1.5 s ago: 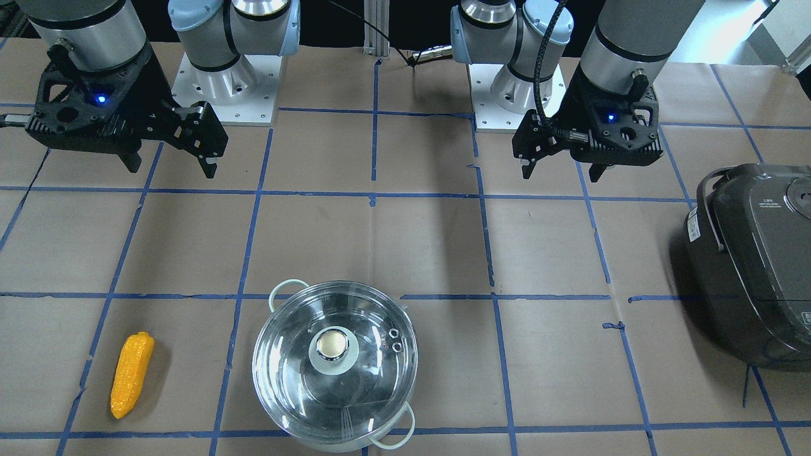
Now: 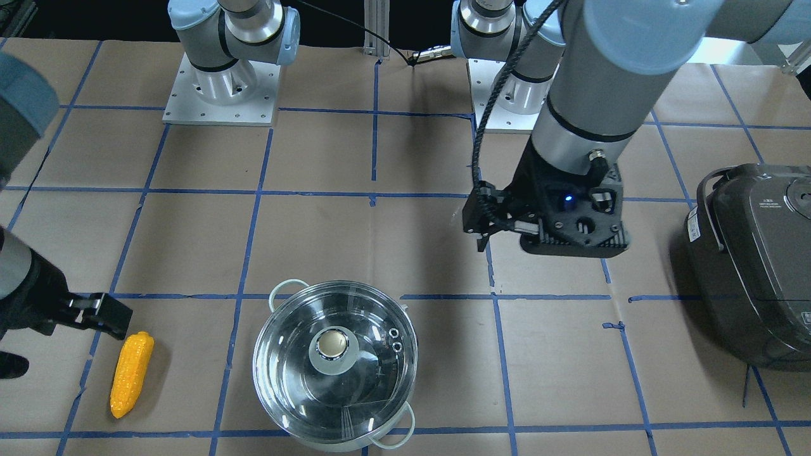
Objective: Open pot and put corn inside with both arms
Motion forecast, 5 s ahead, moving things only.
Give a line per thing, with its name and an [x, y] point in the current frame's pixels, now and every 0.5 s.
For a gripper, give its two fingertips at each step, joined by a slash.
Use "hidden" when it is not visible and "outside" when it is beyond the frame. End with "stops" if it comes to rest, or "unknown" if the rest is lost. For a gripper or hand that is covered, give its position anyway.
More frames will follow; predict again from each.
yellow corn cob: [132, 374] [132, 374] [132, 374] [121, 372] [98, 360] [113, 349] [223, 360] [314, 369] [340, 366] stops
glass pot lid: [335, 360] [335, 360] [335, 360] [334, 360] [340, 358] [394, 347] [494, 356] [567, 369] [584, 380] [581, 392] [579, 393]
robot's left gripper: [549, 251]/[480, 248] [431, 317]/[363, 314] [372, 343]/[308, 341] [357, 343]/[298, 343] [345, 342]/[312, 342] [385, 316]/[349, 314] [532, 336]/[498, 334] [588, 361]/[558, 359] [603, 370]/[576, 367] [602, 381]/[575, 379] [619, 377]/[568, 372]
robot's right gripper: [126, 331]/[60, 327] [148, 380]/[95, 377] [158, 375]/[111, 371] [143, 377]/[121, 375] [111, 358]/[86, 356] [118, 348]/[92, 346] [246, 353]/[220, 353] [342, 353]/[317, 353] [352, 360]/[329, 360] [361, 359]/[323, 359] [359, 339]/[301, 338]

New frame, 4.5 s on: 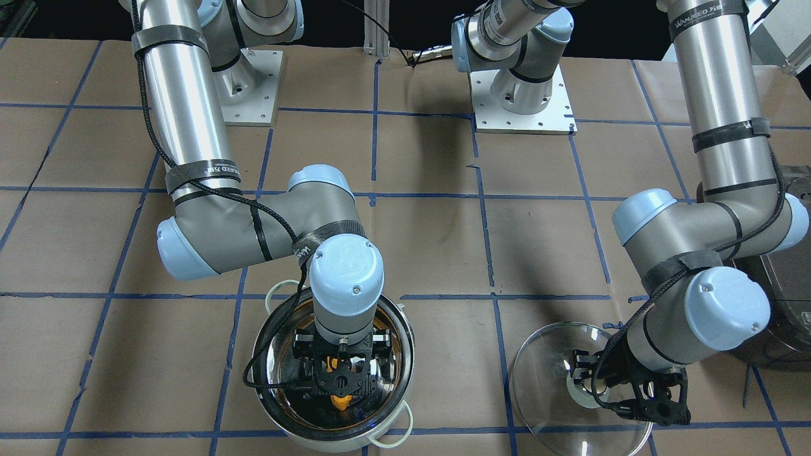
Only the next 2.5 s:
robot's left gripper: [602, 382]/[575, 379] [620, 375]/[567, 371] [595, 286]/[533, 281] [573, 217]/[508, 208] stops
robot's right gripper: [363, 359]/[321, 359] [357, 336]/[298, 334] [282, 238]/[214, 232] [252, 180]/[185, 173] [252, 173]/[186, 166] [264, 169]/[198, 165]

